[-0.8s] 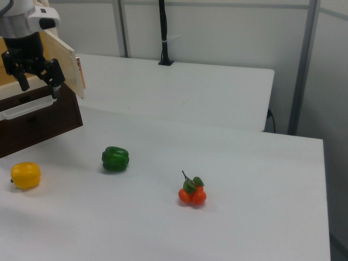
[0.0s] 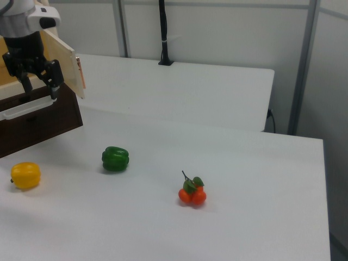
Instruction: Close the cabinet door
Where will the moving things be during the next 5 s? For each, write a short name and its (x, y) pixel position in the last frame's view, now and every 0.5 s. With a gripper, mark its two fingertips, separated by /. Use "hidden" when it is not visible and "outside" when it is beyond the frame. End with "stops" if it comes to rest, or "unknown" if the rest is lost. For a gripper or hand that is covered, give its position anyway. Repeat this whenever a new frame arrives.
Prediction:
cream cabinet door: (64, 61) (64, 61) (64, 61) (64, 61) (62, 62) (58, 63) (51, 64) (39, 63) (27, 63) (21, 62) (21, 60)
gripper: (56, 97)/(30, 91) (44, 98)/(42, 97) (55, 78)/(55, 78) (80, 56)/(80, 56) (102, 59)/(101, 59) (90, 66)/(90, 66) (74, 77)/(74, 76) (48, 76)/(48, 76) (26, 74)/(26, 74) (8, 74)/(8, 74) outside

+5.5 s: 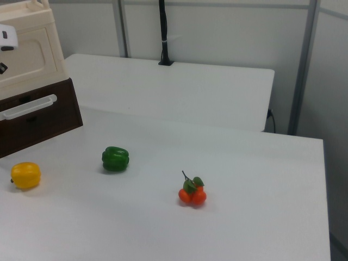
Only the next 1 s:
gripper: outside outside (24, 104)/outside

